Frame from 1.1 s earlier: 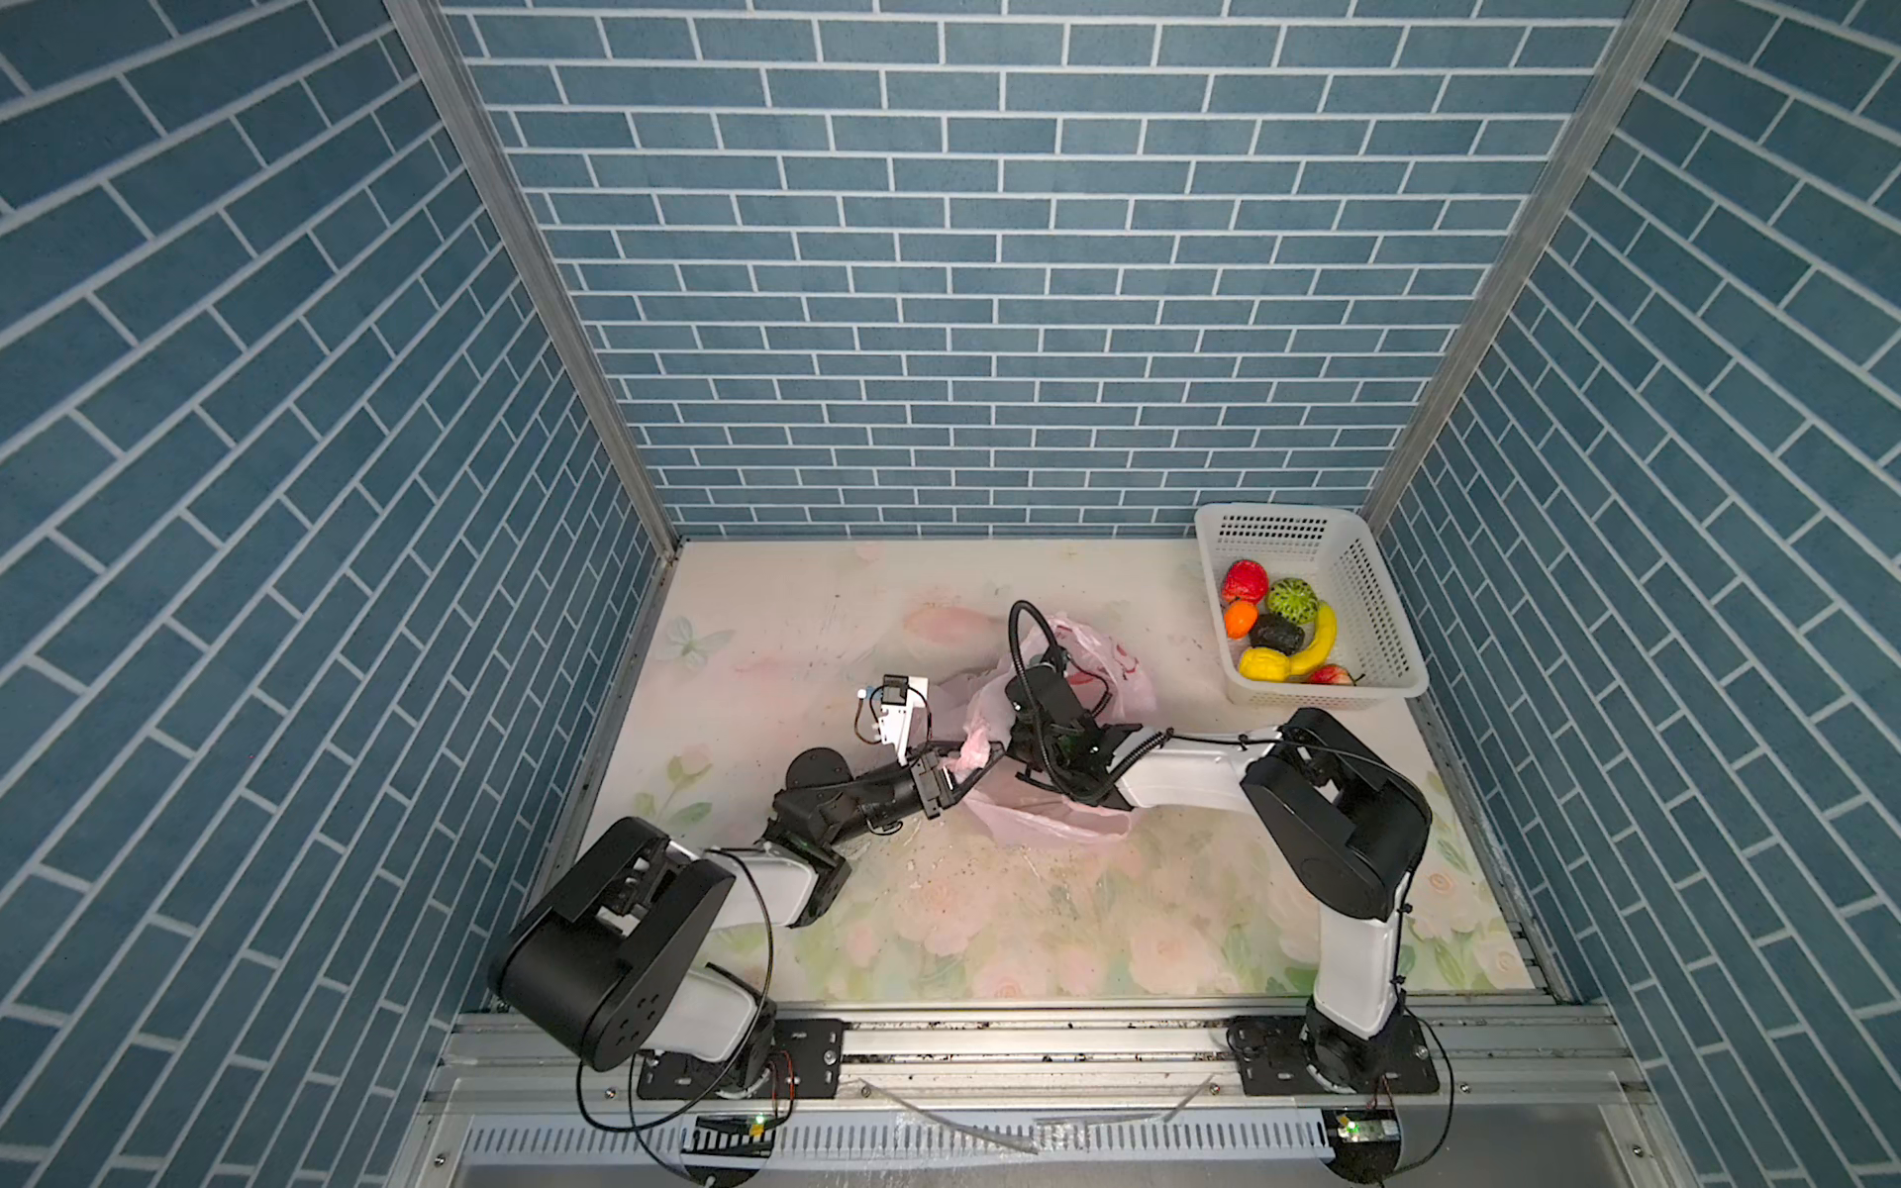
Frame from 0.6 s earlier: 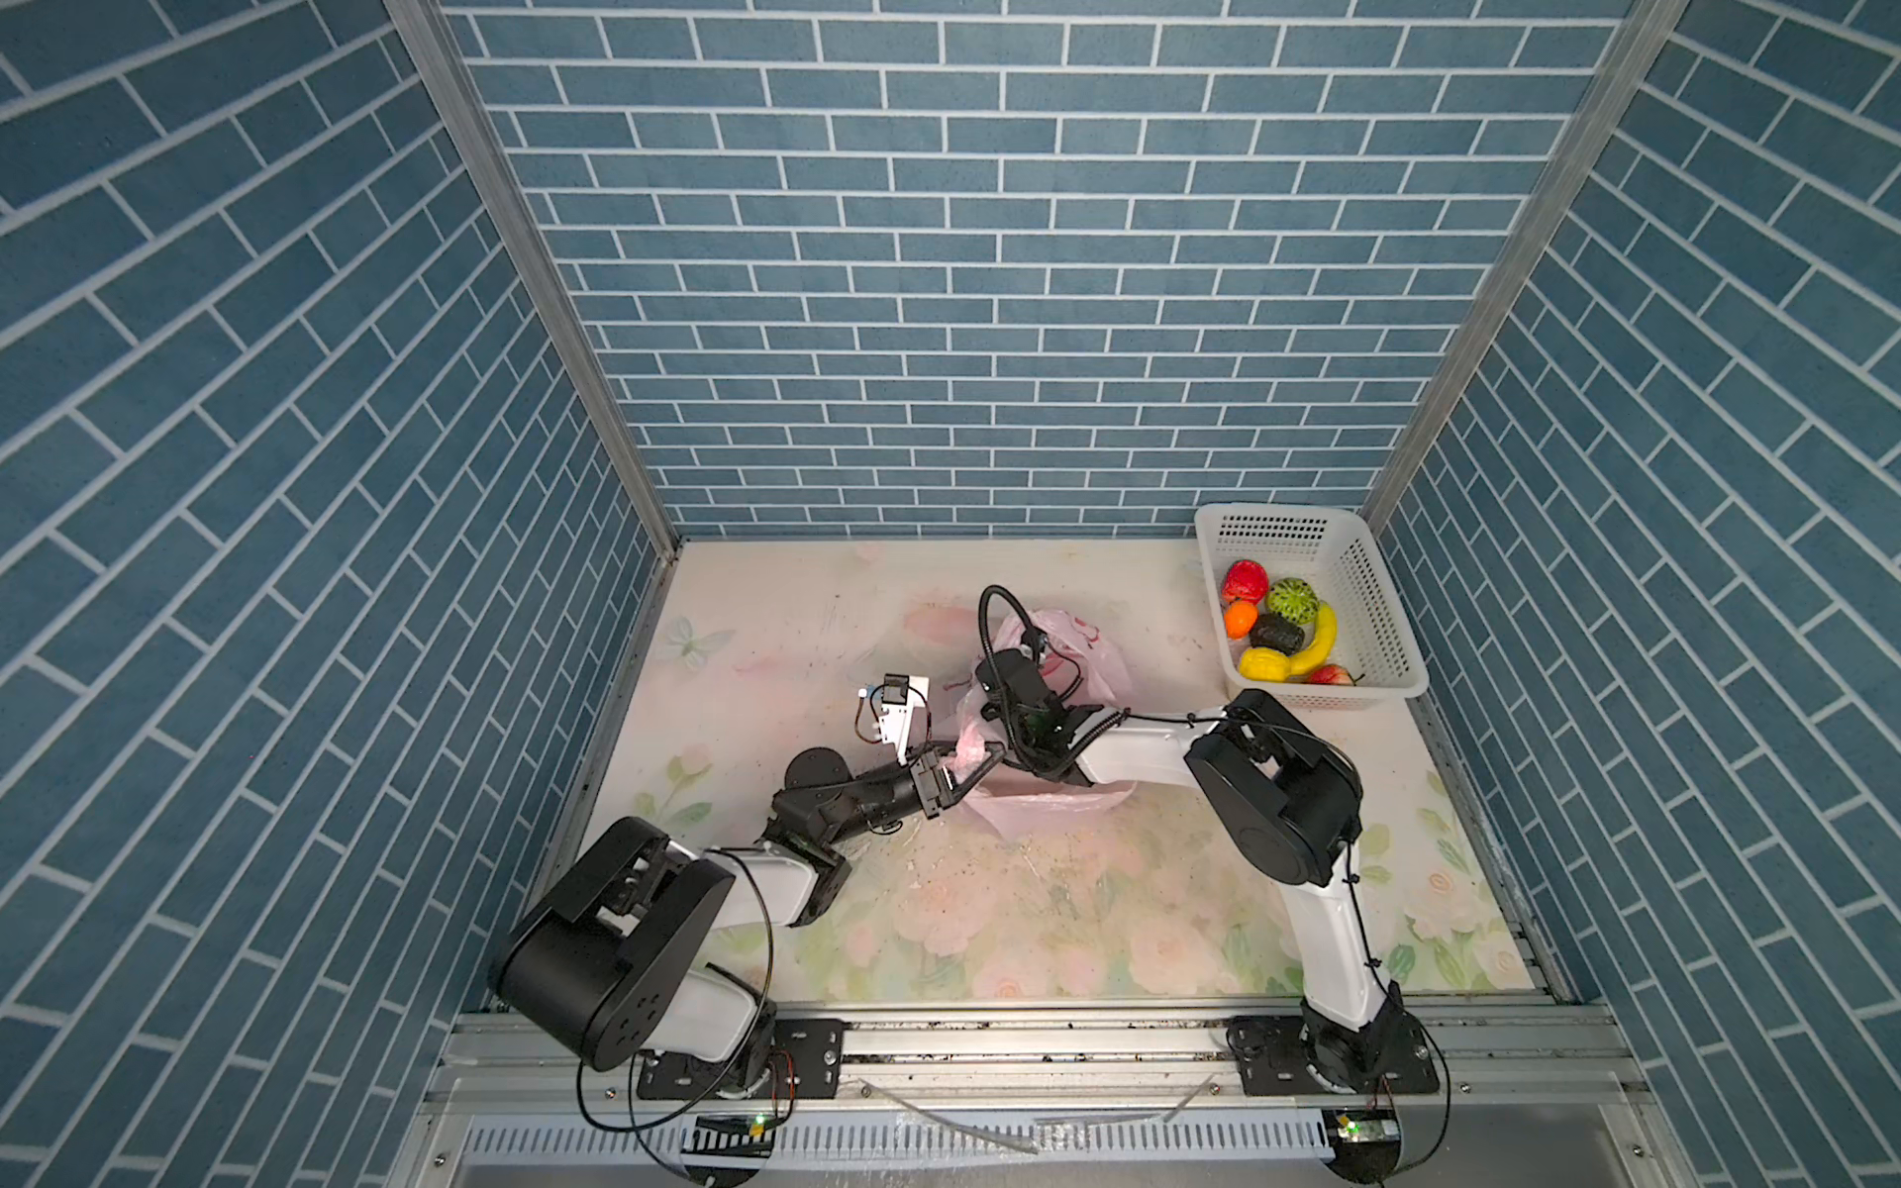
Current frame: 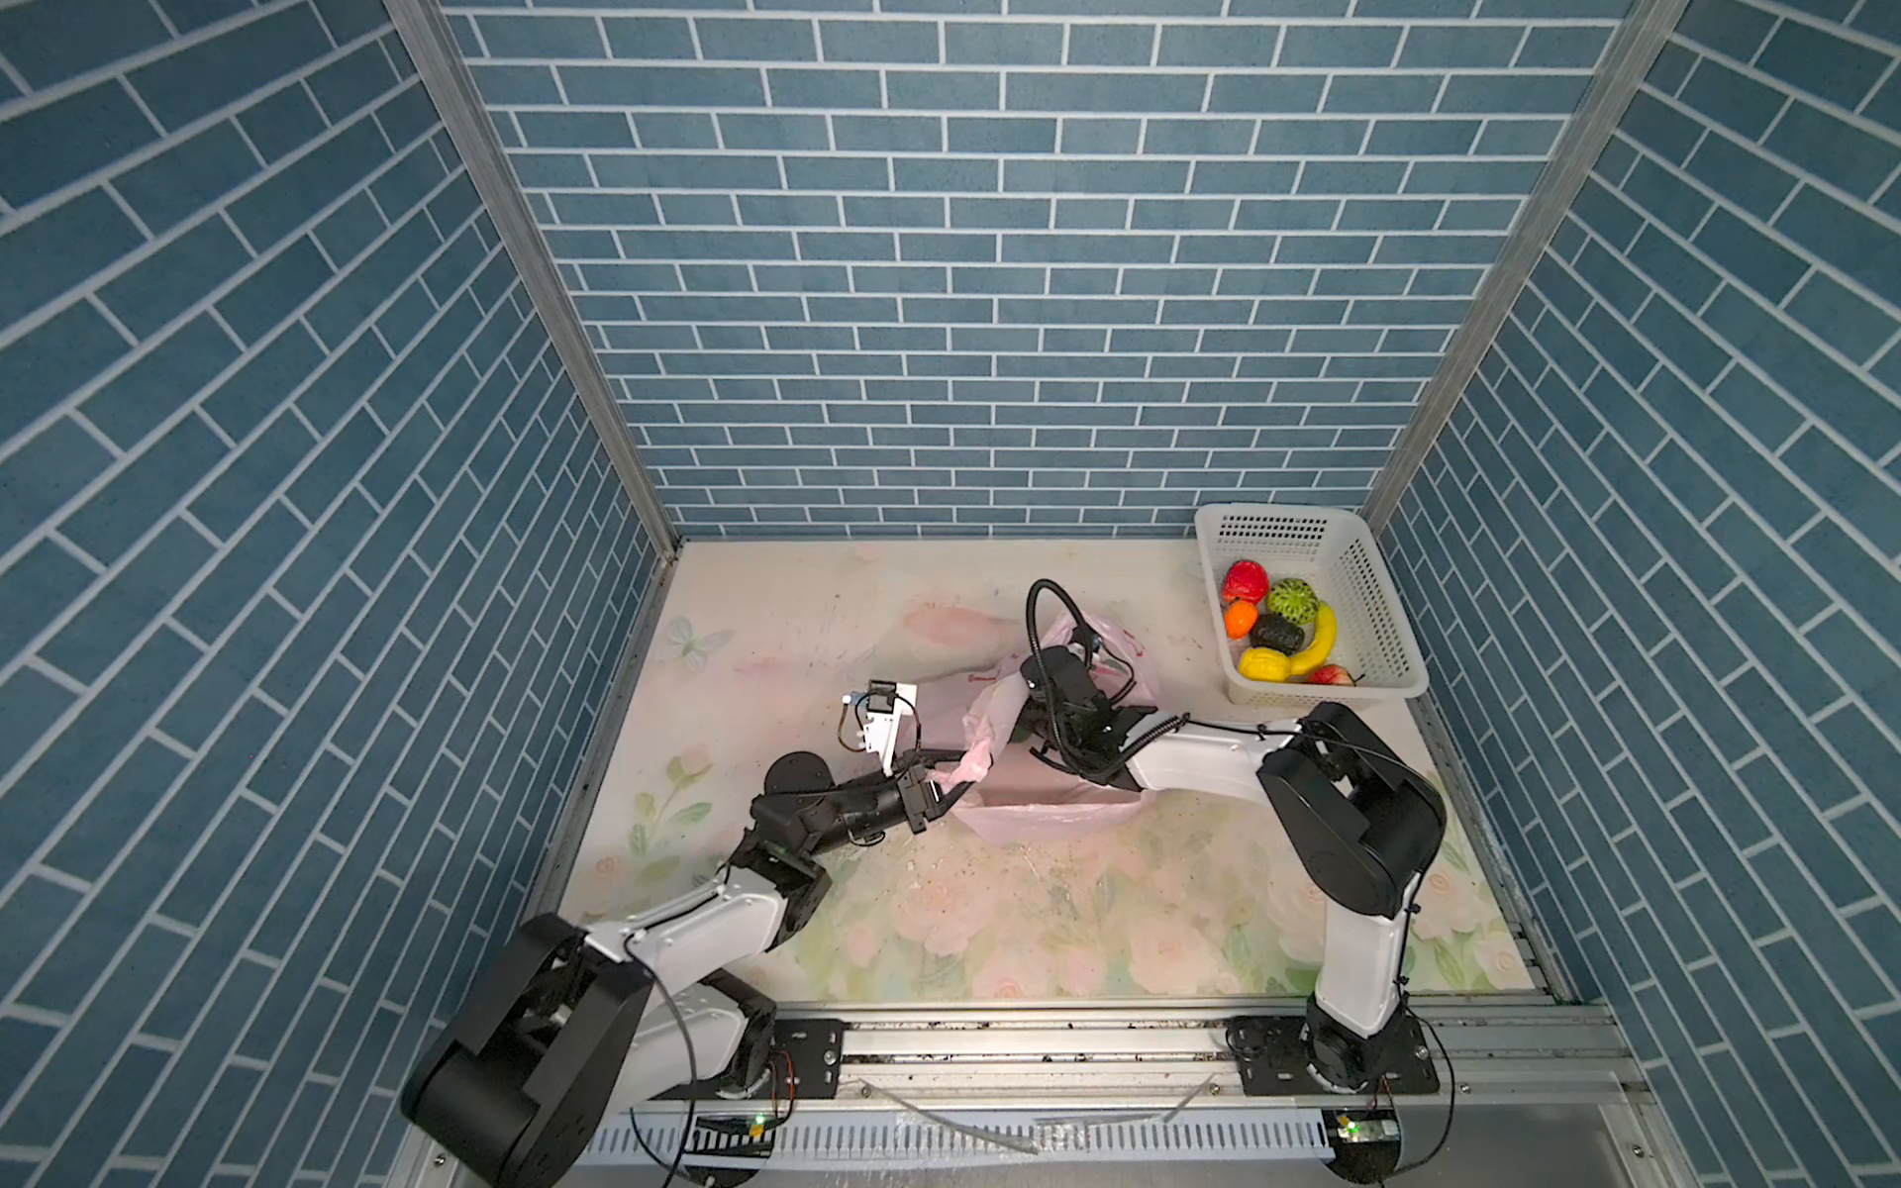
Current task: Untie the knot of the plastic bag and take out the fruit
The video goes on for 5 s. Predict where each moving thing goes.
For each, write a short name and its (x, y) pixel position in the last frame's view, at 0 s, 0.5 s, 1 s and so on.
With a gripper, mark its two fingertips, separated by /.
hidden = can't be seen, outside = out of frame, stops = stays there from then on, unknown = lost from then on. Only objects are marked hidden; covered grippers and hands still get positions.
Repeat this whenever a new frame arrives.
dark green avocado: hidden (1034, 734) (1037, 751) (1037, 748) (1038, 734) (1069, 675) (1199, 641) (1291, 628) (1300, 650) (1307, 668) hidden
robot's left gripper: (990, 758)/(990, 758) (979, 763)/(979, 763) (971, 744)/(971, 744) (965, 742)/(965, 742) (958, 744)/(958, 744) (954, 745)/(954, 745) (951, 747)/(951, 747) (951, 745)/(951, 745) (952, 742)/(952, 742) (954, 732)/(954, 732) (967, 716)/(967, 716)
robot's right gripper: (1010, 687)/(1029, 697) (1027, 700)/(1047, 710) (1027, 722)/(1050, 727) (1033, 737)/(1058, 735) (1020, 716)/(1045, 710) (1049, 637)/(1076, 634) (1223, 564)/(1250, 569) (1297, 602)/(1323, 607) (1303, 598)/(1347, 608) (1271, 579)/(1327, 591) (1198, 621)/(1254, 628)

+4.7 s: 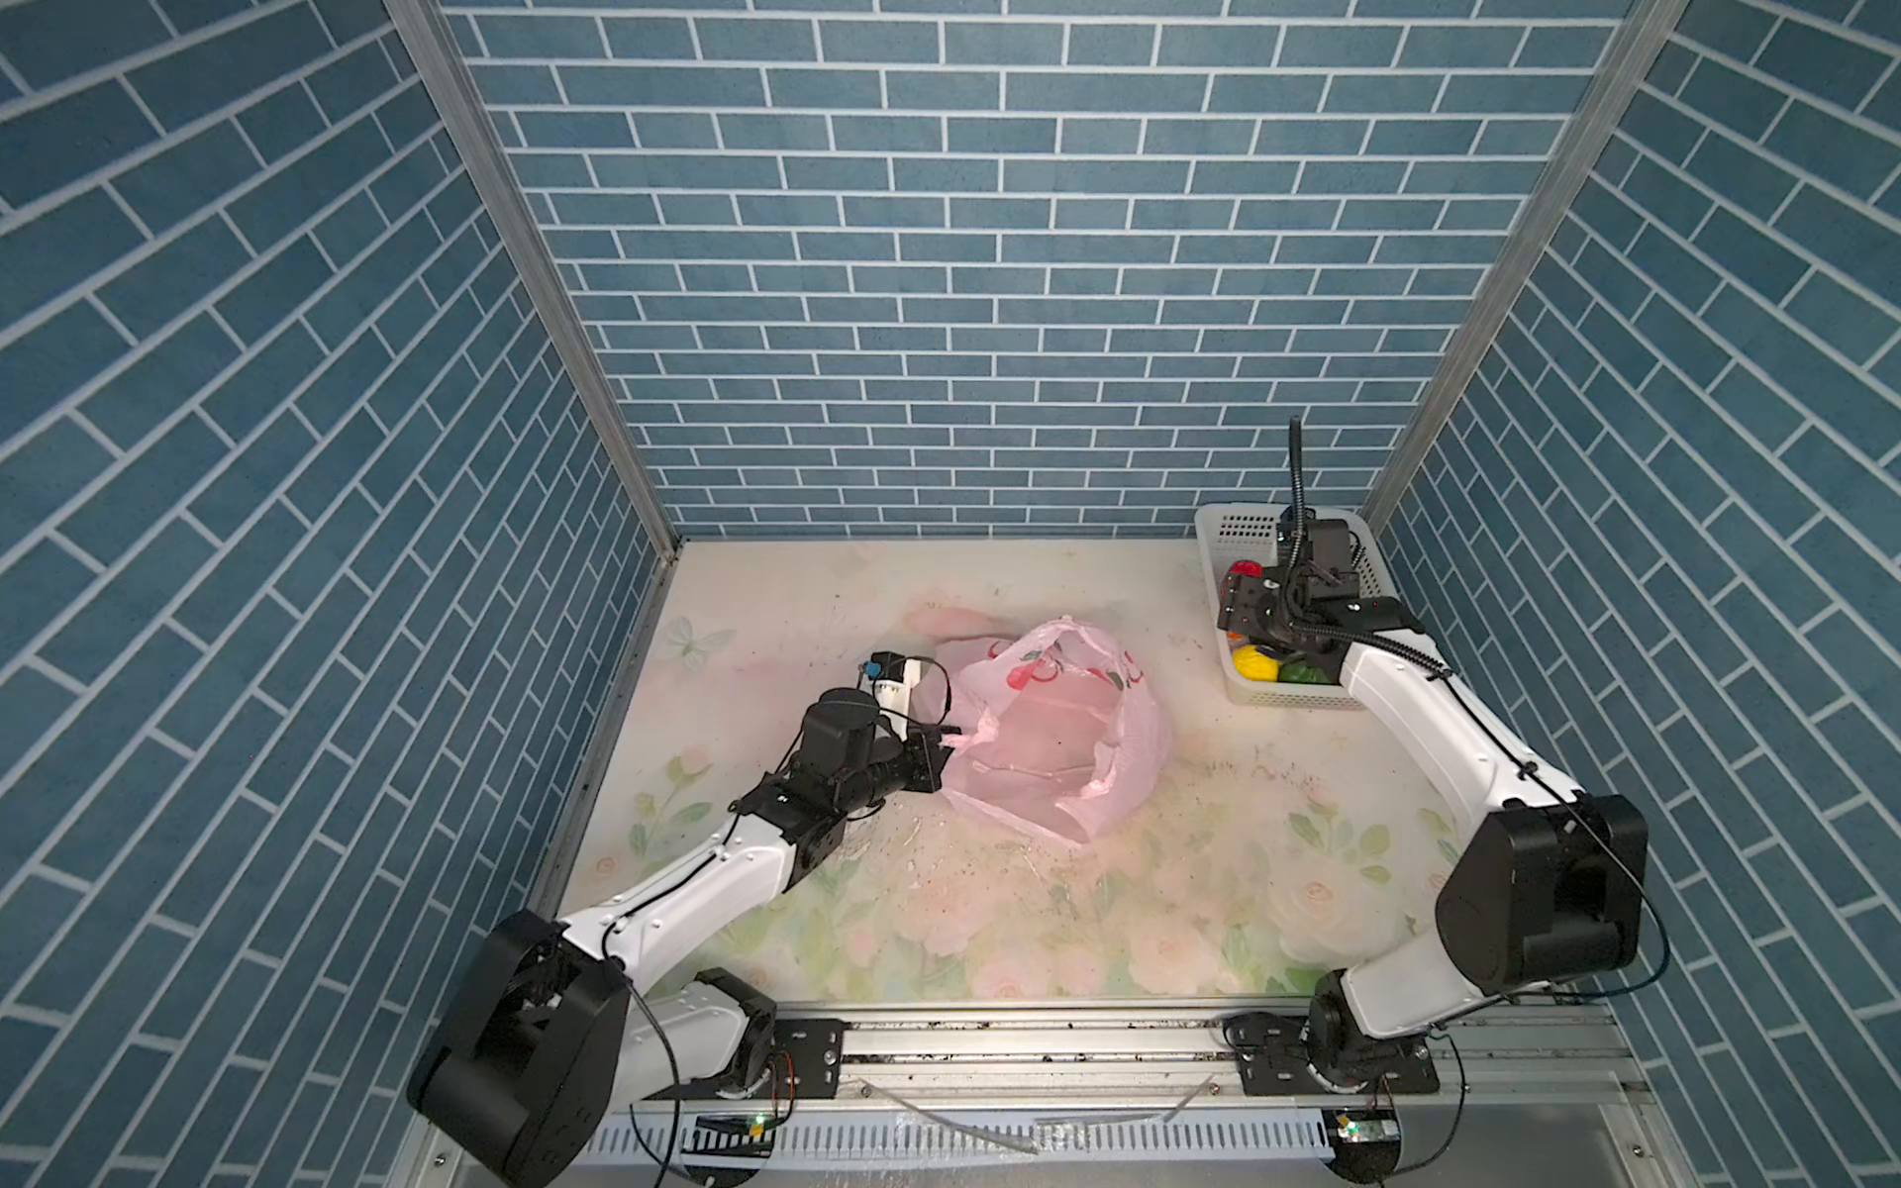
pink plastic bag: (1051, 728) (1060, 704) (1058, 707) (1047, 717) (1041, 724) (1037, 700) (1039, 637) (1043, 626) (1068, 637) (1097, 661) (1105, 683)
robot's left gripper: (959, 732)/(959, 732) (971, 708)/(973, 708) (958, 724)/(990, 730) (962, 741)/(1001, 756) (953, 759)/(1000, 790) (924, 761)/(973, 793) (892, 748)/(951, 772) (849, 727)/(919, 746) (782, 720)/(860, 733) (751, 710)/(826, 715) (758, 706)/(830, 710)
robot's right gripper: (1229, 597)/(1285, 607) (1167, 633)/(1222, 637) (1062, 691)/(1107, 673) (1001, 745)/(1035, 703) (956, 710)/(994, 674) (959, 682)/(1001, 656) (965, 626)/(1008, 602) (1046, 659)/(1097, 634) (1162, 671)/(1228, 664) (1253, 676)/(1323, 683) (1268, 666)/(1338, 674)

